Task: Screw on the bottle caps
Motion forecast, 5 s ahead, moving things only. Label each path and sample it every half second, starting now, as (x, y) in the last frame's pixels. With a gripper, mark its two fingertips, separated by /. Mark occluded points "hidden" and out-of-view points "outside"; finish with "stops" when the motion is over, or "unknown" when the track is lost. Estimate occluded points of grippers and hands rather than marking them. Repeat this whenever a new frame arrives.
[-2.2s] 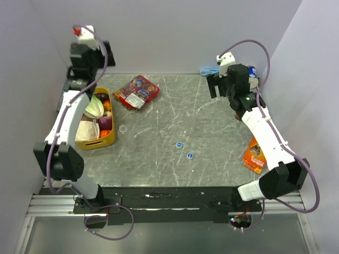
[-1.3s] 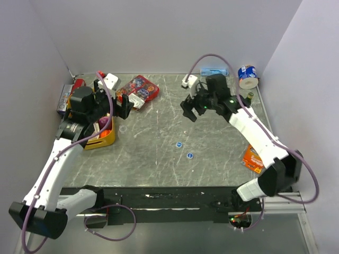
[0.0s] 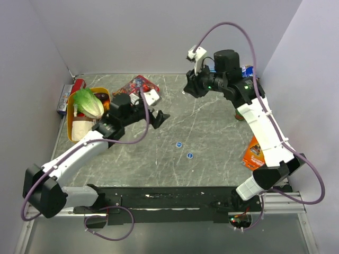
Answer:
clear plastic bottle: (183, 104) (179, 107) (175, 110) (174, 110) (169, 105) (161, 97) (157, 95) (156, 94) (159, 95) (164, 113) (168, 135)
blue and white bottle cap: (190, 156) (190, 156) (190, 156) (190, 156) (190, 156) (190, 156) hidden hidden (192, 151) (193, 140) (194, 126)
robot's left gripper: (158, 99)/(169, 115) (169, 99)/(180, 115) (173, 102)/(181, 117) (175, 108)/(180, 118) (168, 106)/(174, 115) (161, 96)/(168, 105) (158, 95)/(165, 103) (157, 94)/(164, 103) (158, 96)/(166, 104) (181, 117)/(184, 127) (171, 134)/(174, 144)
robot's right gripper: (185, 89)/(188, 85) (184, 91)/(188, 88) (181, 92)/(184, 89) (182, 94)/(189, 88) (200, 129)/(205, 114) (193, 157)/(189, 147) (192, 158)/(187, 150) (192, 160)/(188, 154) (191, 156)/(189, 152) (204, 118)/(205, 111) (193, 129)/(192, 122)

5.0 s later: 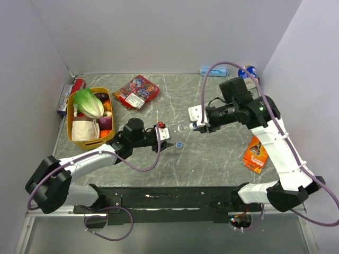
blue and white bottle cap: (194, 126) (189, 128) (184, 130) (180, 130) (180, 129) (179, 130) hidden hidden hidden hidden hidden
robot's right gripper: (193, 129)/(192, 122) (185, 132)/(182, 125) (181, 134)/(179, 127) (181, 132)/(179, 125) (180, 132)/(178, 126) (179, 131)/(177, 125) (180, 133)/(178, 126) (180, 134)/(177, 128) (179, 134)/(177, 127) (180, 135)/(177, 129) (181, 136)/(178, 131)

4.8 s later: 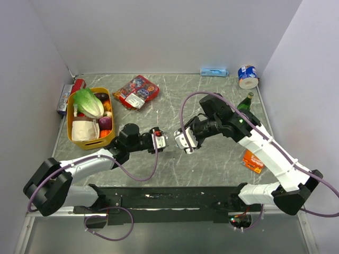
clear plastic bottle: (165, 138) (163, 137) (162, 136) (161, 135) (160, 135) (159, 133) (159, 132) (160, 132) (163, 129) (168, 126) (170, 133)
blue and white bottle cap: (178, 134) hidden (174, 130) (173, 129) (172, 128) (170, 123) (169, 121) (169, 121) hidden (179, 114) (185, 126)
robot's left gripper: (167, 134)/(169, 145) (165, 133)/(168, 143) (164, 130)/(168, 141) (164, 129)/(167, 140) (163, 128)/(167, 138) (160, 128)/(166, 137) (160, 128)/(166, 137) (160, 128)/(166, 137) (165, 131)/(171, 139) (170, 130)/(174, 138) (171, 132)/(173, 142)
robot's right gripper: (182, 137)/(179, 132) (179, 136)/(176, 130) (176, 132)/(175, 125) (175, 132)/(174, 125) (173, 130)/(173, 124) (171, 125)/(172, 120) (169, 121)/(172, 118) (168, 122)/(174, 117) (169, 127)/(179, 116) (206, 131)/(210, 112) (193, 133)/(188, 115)

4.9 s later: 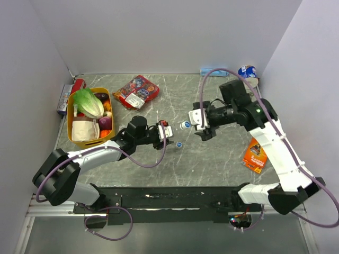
clear plastic bottle: (171, 132) (169, 133) (169, 133) (167, 131) (169, 129) (172, 129) (172, 132) (171, 132) (170, 130) (169, 126) (172, 124)
blue and white bottle cap: (186, 125) (184, 128) hidden (178, 121) (182, 118) (187, 122) (188, 129) hidden (185, 125) (181, 117) (186, 115)
robot's left gripper: (171, 132)/(174, 142) (171, 131)/(173, 141) (171, 130)/(173, 141) (165, 125)/(169, 135) (165, 120)/(172, 129) (170, 128)/(172, 138) (171, 130)/(172, 140) (172, 128)/(173, 138) (171, 128)/(172, 139) (163, 122)/(167, 131) (166, 119)/(171, 128)
robot's right gripper: (194, 133)/(190, 114) (191, 138)/(185, 123) (188, 134)/(184, 126) (180, 123)/(180, 117) (173, 119)/(181, 114) (196, 128)/(196, 112) (191, 135)/(187, 119) (191, 134)/(187, 124) (189, 131)/(188, 124) (181, 119)/(184, 116) (183, 102)/(191, 100)

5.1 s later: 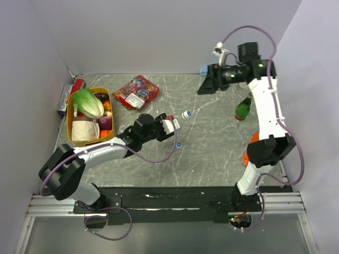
clear plastic bottle: (173, 123) (173, 126) (171, 128) (171, 127) (170, 124) (169, 120) (174, 118) (174, 119) (174, 121) (173, 121) (174, 116)
blue and white bottle cap: (187, 114) (189, 122) (188, 126) (187, 124) (184, 118) (183, 111) (189, 111) (189, 115) (190, 119) (189, 118) (188, 111)
robot's left gripper: (168, 121)/(172, 130) (172, 126)/(173, 136) (172, 128)/(172, 139) (172, 127)/(173, 138) (166, 119)/(170, 128) (162, 113)/(167, 122) (171, 117)/(173, 127) (173, 124)/(172, 135) (174, 123)/(173, 134) (174, 121)/(173, 132) (164, 115)/(167, 124)
robot's right gripper: (197, 93)/(205, 91) (199, 133)/(198, 114) (192, 133)/(188, 119) (190, 131)/(187, 122) (183, 117)/(184, 112) (180, 109)/(184, 109) (202, 109)/(206, 100) (194, 124)/(193, 108) (194, 127)/(192, 114) (192, 122)/(191, 118) (186, 114)/(189, 113)

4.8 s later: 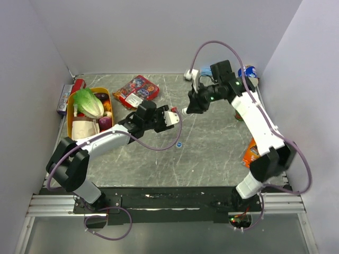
clear plastic bottle: (171, 117) (177, 115) (178, 122) (177, 124) (175, 119) (174, 113) (175, 114) (176, 120) (176, 122) (175, 122) (174, 120)
blue and white bottle cap: (185, 111) (193, 110) (194, 121) (192, 125) (189, 117) (187, 108) (190, 112) (192, 121) (192, 124) (191, 123) (190, 117)
robot's left gripper: (167, 114)/(170, 123) (170, 110)/(174, 120) (175, 122)/(175, 132) (176, 124)/(175, 135) (175, 122)/(175, 132) (160, 106)/(164, 115) (169, 107)/(171, 118) (173, 122)/(172, 133) (174, 121)/(173, 132) (175, 122)/(173, 132) (172, 113)/(174, 123)
robot's right gripper: (186, 112)/(187, 109) (195, 94)/(199, 98) (203, 134)/(202, 117) (196, 132)/(194, 120) (192, 125)/(191, 119) (185, 110)/(186, 111) (212, 88)/(218, 85) (198, 130)/(197, 114) (193, 130)/(191, 119) (191, 128)/(190, 120) (188, 119)/(189, 113)

